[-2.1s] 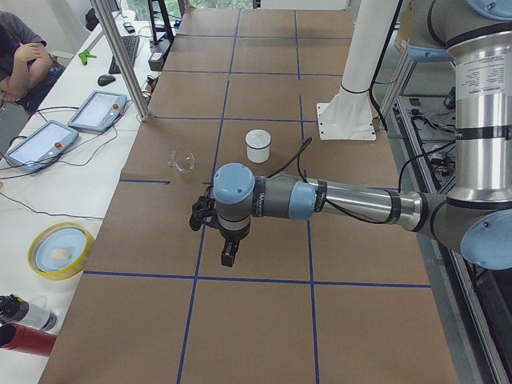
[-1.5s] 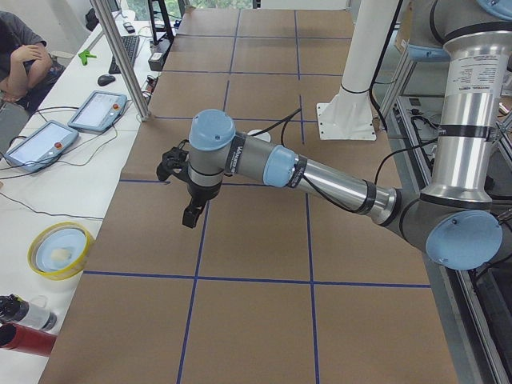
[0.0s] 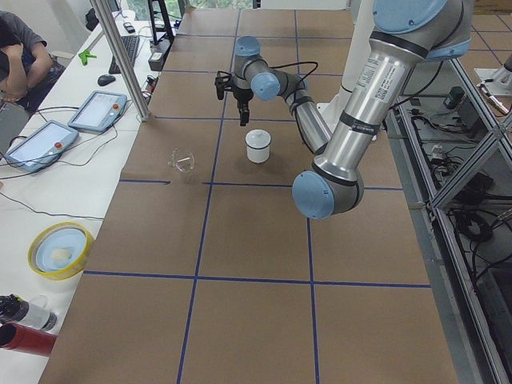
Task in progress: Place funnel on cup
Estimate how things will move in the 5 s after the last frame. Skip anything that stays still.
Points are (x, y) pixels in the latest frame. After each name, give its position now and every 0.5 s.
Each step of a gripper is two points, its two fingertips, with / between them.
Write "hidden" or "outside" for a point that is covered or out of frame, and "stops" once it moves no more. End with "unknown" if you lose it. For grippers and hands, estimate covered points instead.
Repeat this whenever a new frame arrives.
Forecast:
white round lid: (258, 138) (258, 138) (258, 138) (258, 138) (258, 138) (258, 136) (259, 132) (265, 133) (272, 148) (279, 162) (284, 174)
robot's left gripper: (244, 126)/(241, 110) (256, 133)/(252, 118) (258, 138)/(254, 124) (258, 140)/(255, 126) (259, 139)/(256, 127) (259, 136)/(257, 131) (258, 128)/(257, 122) (267, 135)/(267, 129) (274, 168)/(273, 161) (284, 175)/(283, 168) (286, 175)/(285, 168)

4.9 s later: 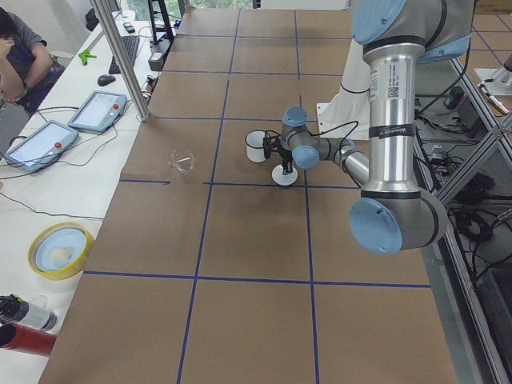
clear glass funnel: (182, 162) (182, 162) (182, 162) (182, 162) (182, 162) (182, 162) (182, 162) (181, 154) (179, 145) (202, 121) (223, 104)
robot's left gripper: (286, 174)/(285, 168) (285, 177)/(283, 162) (259, 166)/(255, 147) (229, 140)/(217, 122) (199, 147)/(186, 131) (184, 160)/(170, 145) (177, 163)/(166, 149) (170, 149)/(170, 148) (172, 136)/(171, 135) (185, 109)/(185, 109) (223, 91)/(223, 90)

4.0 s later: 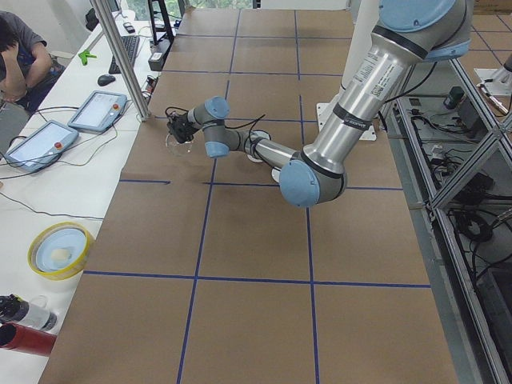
clear glass funnel: (179, 144) (204, 119) (224, 105) (235, 114) (245, 123) (254, 131) (256, 136) stops
robot's left gripper: (172, 134)/(172, 133) (187, 107)/(187, 106) (228, 92)/(228, 91) (260, 106)/(260, 105) (253, 115)/(253, 115) (246, 125)/(246, 125) (249, 130)/(248, 129) (250, 129)/(250, 129) (253, 130)/(253, 129) (257, 131)/(251, 123) (251, 130)/(248, 115)

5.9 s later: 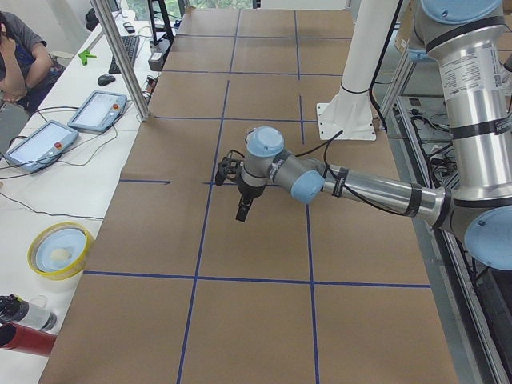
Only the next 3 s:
robot's left gripper: (240, 220)/(248, 197) (244, 273)/(251, 246) (255, 276)/(259, 247) stops

